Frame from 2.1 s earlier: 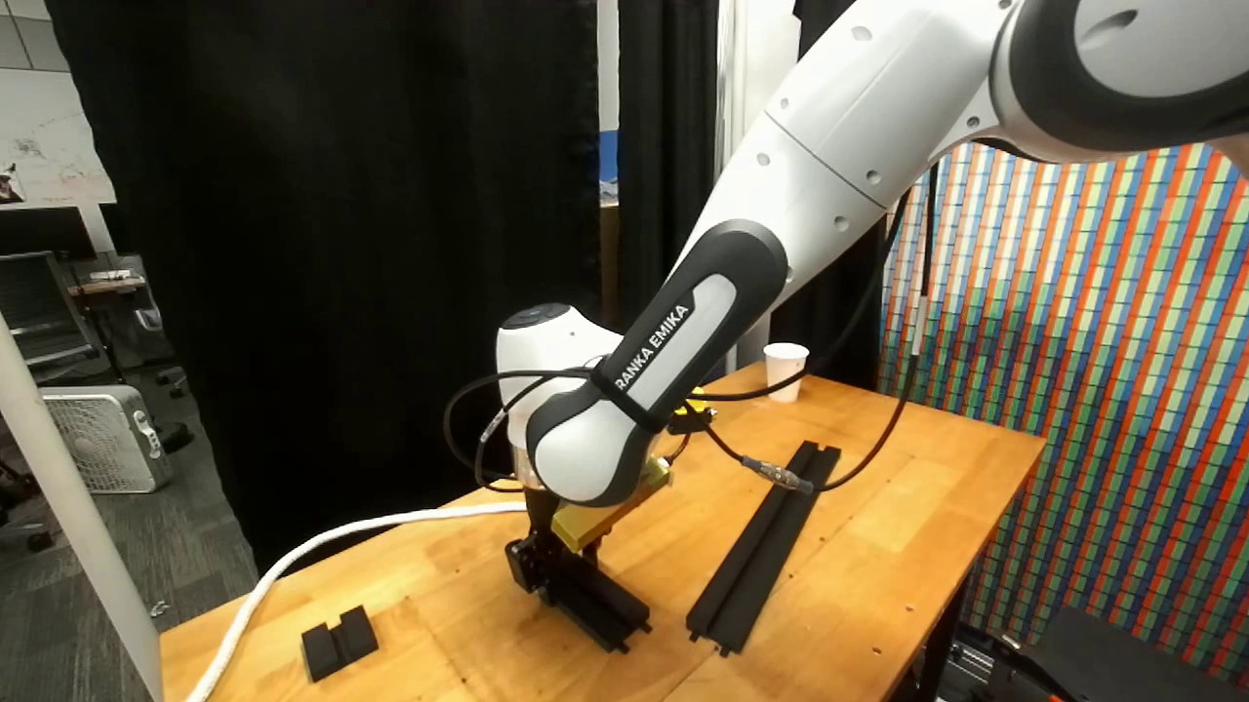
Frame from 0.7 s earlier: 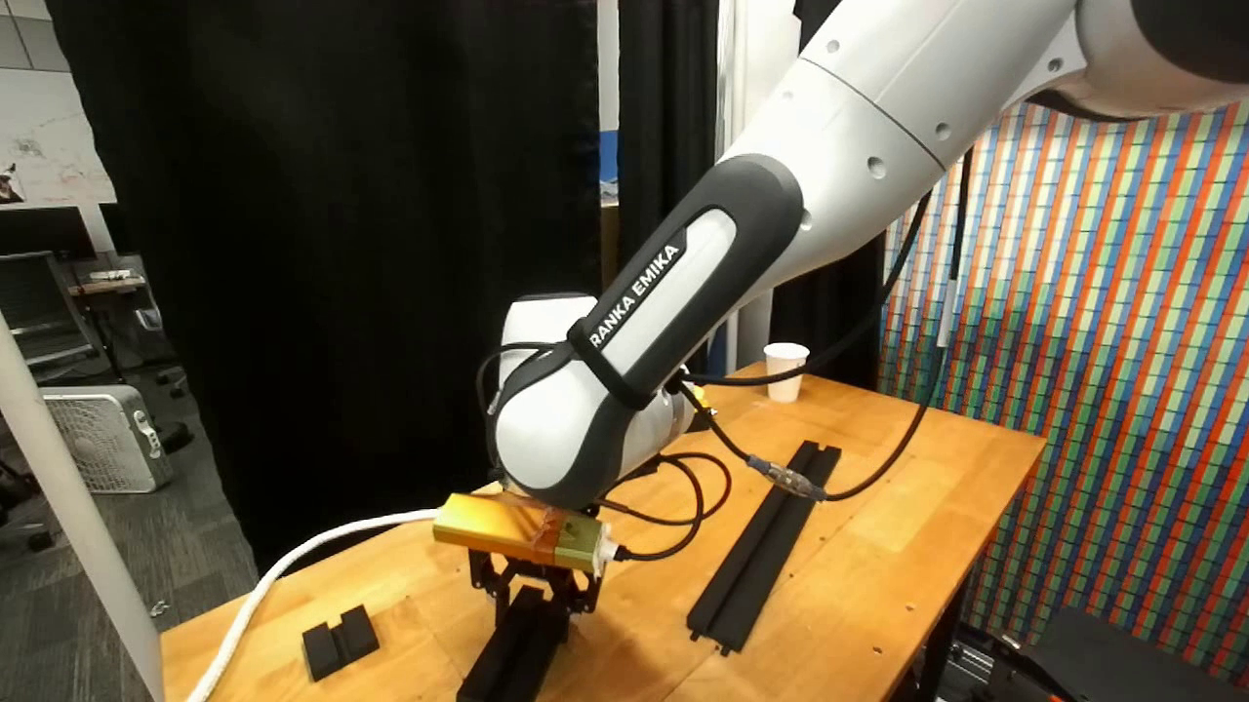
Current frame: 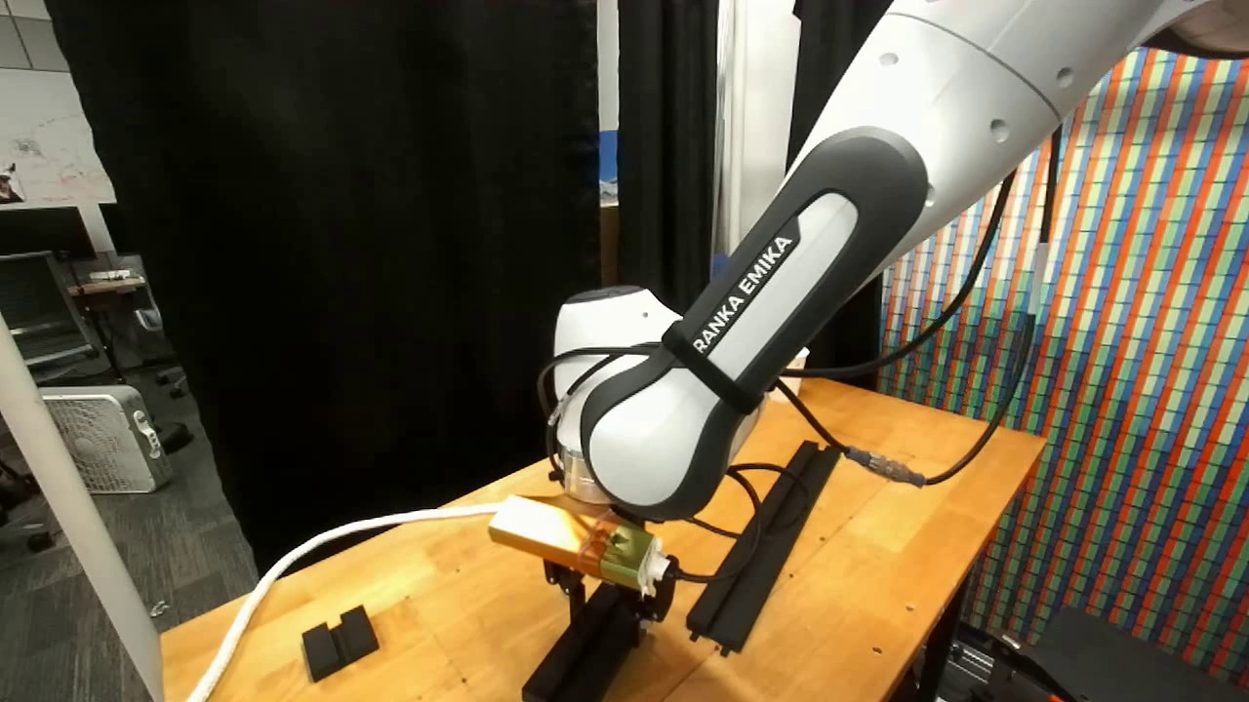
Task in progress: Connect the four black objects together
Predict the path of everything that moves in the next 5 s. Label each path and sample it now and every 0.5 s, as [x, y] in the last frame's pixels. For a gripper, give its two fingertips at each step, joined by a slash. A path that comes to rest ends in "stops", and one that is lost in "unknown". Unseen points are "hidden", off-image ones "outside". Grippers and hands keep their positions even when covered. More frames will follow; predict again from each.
black grooved rail piece: [587, 653] [589, 670] [608, 692] [639, 699] [667, 699] [678, 694] [670, 689] [660, 684] stops
gripper: [635, 637]/[580, 618] [643, 658]/[586, 634] [656, 698]/[596, 669] outside/[626, 687] outside/[654, 680] [726, 680]/[666, 661] [717, 667]/[659, 647] [710, 664]/[653, 641] stops

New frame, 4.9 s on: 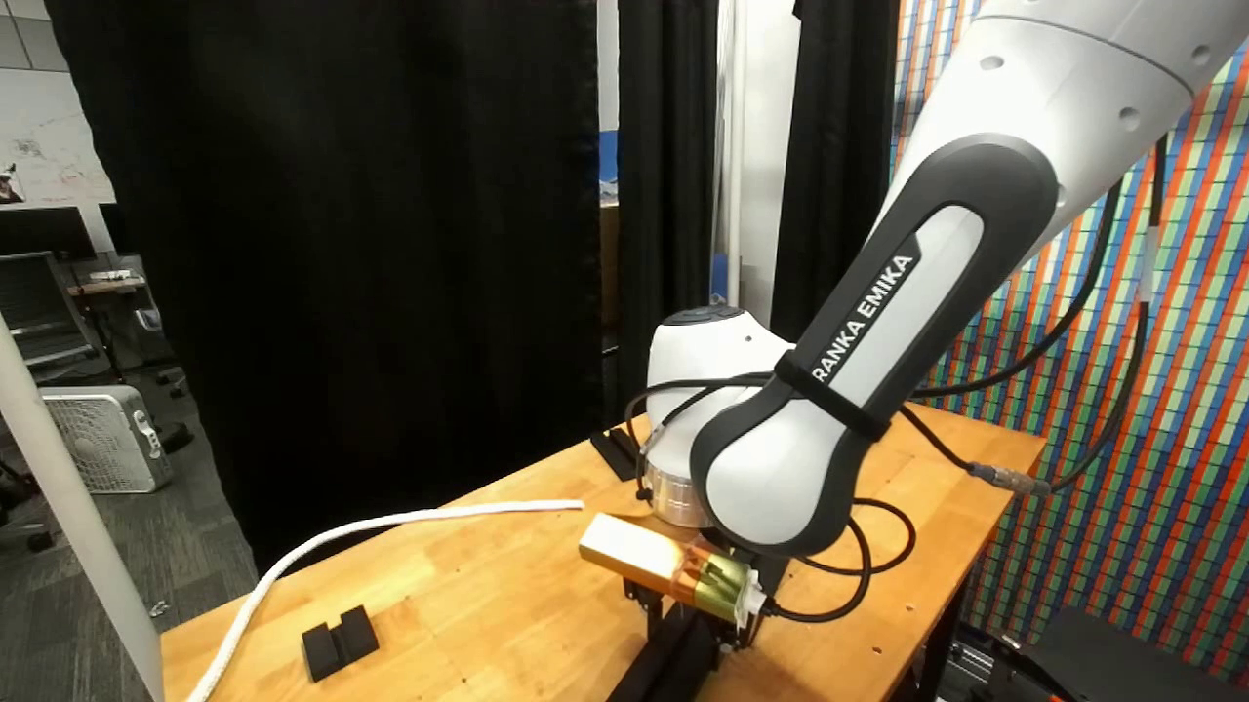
black grooved rail piece: [656, 679] [662, 681] [668, 684] [676, 685] [685, 686] [693, 686] [700, 686] stops
gripper: [713, 660]/[657, 635] [716, 669]/[659, 643] [721, 673]/[664, 647] [730, 672]/[673, 646] [738, 668]/[680, 643] [745, 664]/[686, 643] [751, 656]/[691, 638] [755, 651]/[692, 631] [764, 647]/[685, 622] [761, 648]/[684, 619] [752, 644]/[678, 610]

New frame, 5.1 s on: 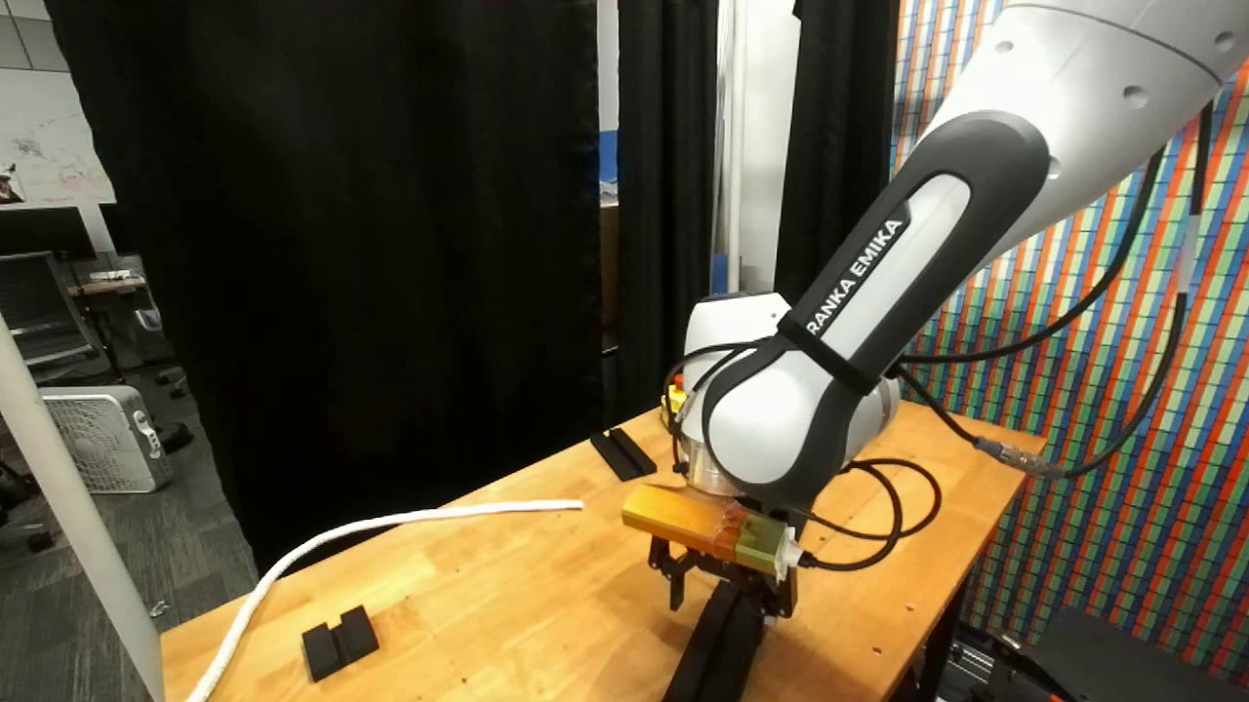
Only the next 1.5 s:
gripper: [757, 636]/[680, 606] [830, 519]/[747, 523] [925, 410]/[857, 429] [964, 386]/[924, 423]

